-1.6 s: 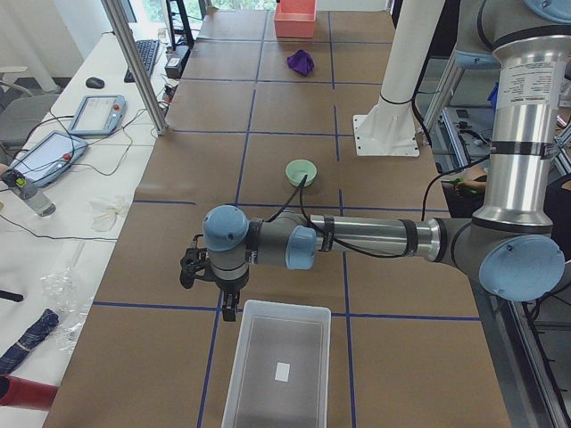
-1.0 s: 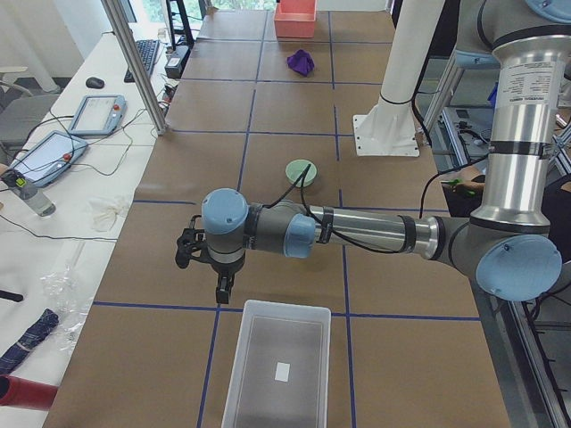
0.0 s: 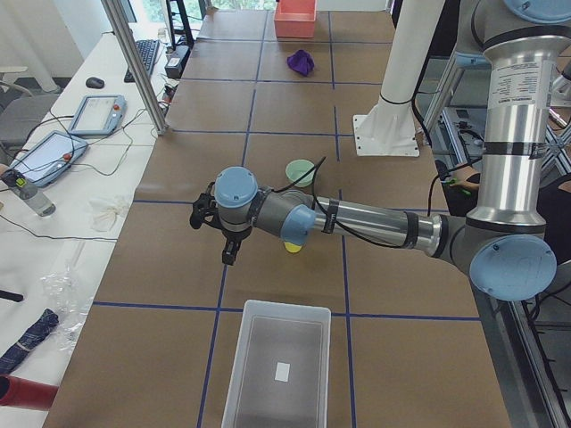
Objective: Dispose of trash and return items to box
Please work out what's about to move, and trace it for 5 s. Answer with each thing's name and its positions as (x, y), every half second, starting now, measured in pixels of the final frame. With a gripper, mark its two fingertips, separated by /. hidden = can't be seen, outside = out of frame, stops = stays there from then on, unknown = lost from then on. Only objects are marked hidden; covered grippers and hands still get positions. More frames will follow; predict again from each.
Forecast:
yellow cup: (294, 240) (294, 240) (294, 240) (294, 240) (294, 240) (293, 238) (292, 232) (290, 227) (282, 223) (258, 221) (237, 224)
robot's left gripper: (230, 258)/(241, 230) (265, 254)/(270, 227) (283, 251)/(286, 226) (290, 254)/(292, 230) (292, 258)/(294, 236) (293, 250)/(293, 247) (296, 235)/(296, 235) (294, 232)/(294, 231) (282, 226)/(282, 225) (253, 221)/(253, 220) (232, 232)/(232, 231)
robot's right gripper: (279, 4)/outside (277, 4)/outside (277, 5)/outside (276, 5)/outside (276, 5)/outside (276, 6)/(278, 0) (275, 11)/(278, 5) (277, 24)/(279, 17) (283, 39)/(286, 32) (291, 53)/(293, 46) (300, 62)/(301, 54)

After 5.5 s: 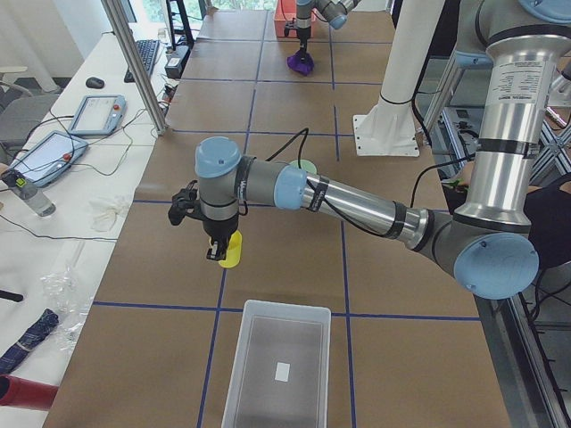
yellow cup: (228, 249) (222, 290) (232, 310) (243, 327) (260, 331) (280, 331) (284, 331) stops
purple cloth: (301, 62) (302, 61) (300, 49) (297, 36) (293, 22) (289, 9) (289, 5) (289, 2) stops
robot's left gripper: (221, 264)/(221, 263) (215, 303)/(215, 302) (216, 327)/(217, 326) (234, 341)/(235, 340) (266, 344)/(266, 343) (279, 339)/(279, 338) (283, 336)/(283, 335) (280, 340)/(284, 328) (264, 326)/(277, 297) (247, 280)/(258, 252) (246, 236)/(254, 210)
robot's right gripper: (304, 65)/(304, 58) (305, 60)/(305, 59) (303, 48)/(303, 48) (300, 33)/(300, 32) (295, 18)/(295, 17) (292, 2)/(292, 1) outside outside outside outside outside

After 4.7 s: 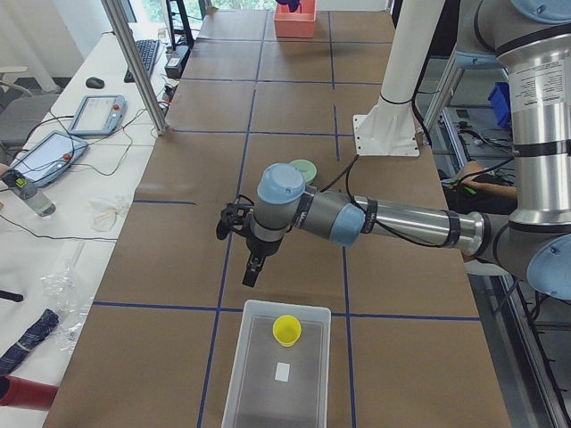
purple cloth: (289, 0) (294, 1) (296, 1) (294, 1) (292, 3) (293, 11) (294, 18) stops
pale green bowl: (301, 173) hidden hidden hidden (301, 173) (301, 173) (301, 171) (300, 163) (295, 158) (282, 161) (269, 164)
robot's left gripper: (244, 263)/(255, 235) (251, 226)/(258, 200) (273, 209)/(274, 185) (284, 204)/(284, 181) (295, 191)/(294, 170) (298, 188)/(296, 169) (302, 192)/(300, 175) (300, 185)/(300, 180) (302, 166)/(302, 166) (287, 158)/(287, 157) (268, 171)/(268, 171)
robot's right gripper: outside outside outside outside outside outside outside outside outside (284, 4)/outside (281, 7)/(282, 1)

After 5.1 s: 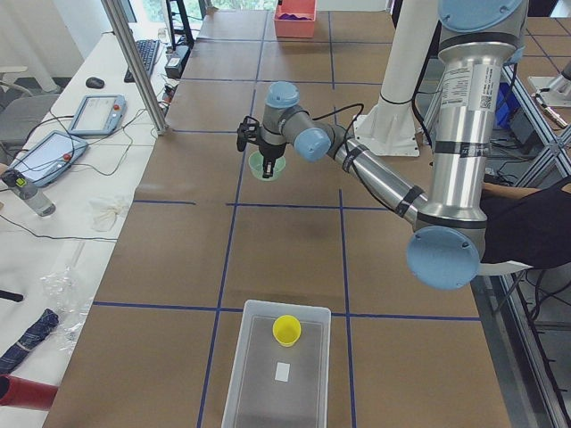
pale green bowl: (267, 165) (256, 216) (245, 267) (255, 326) (270, 386) (271, 396) (270, 401) stops
robot's left gripper: (267, 175)/(267, 174) (248, 211)/(248, 211) (236, 287)/(236, 287) (252, 375)/(252, 374) (265, 414)/(265, 413) (260, 420)/(264, 392) (227, 380)/(240, 342) (215, 328)/(232, 297) (233, 312)/(247, 282) (239, 317)/(252, 285) (247, 314)/(257, 282)

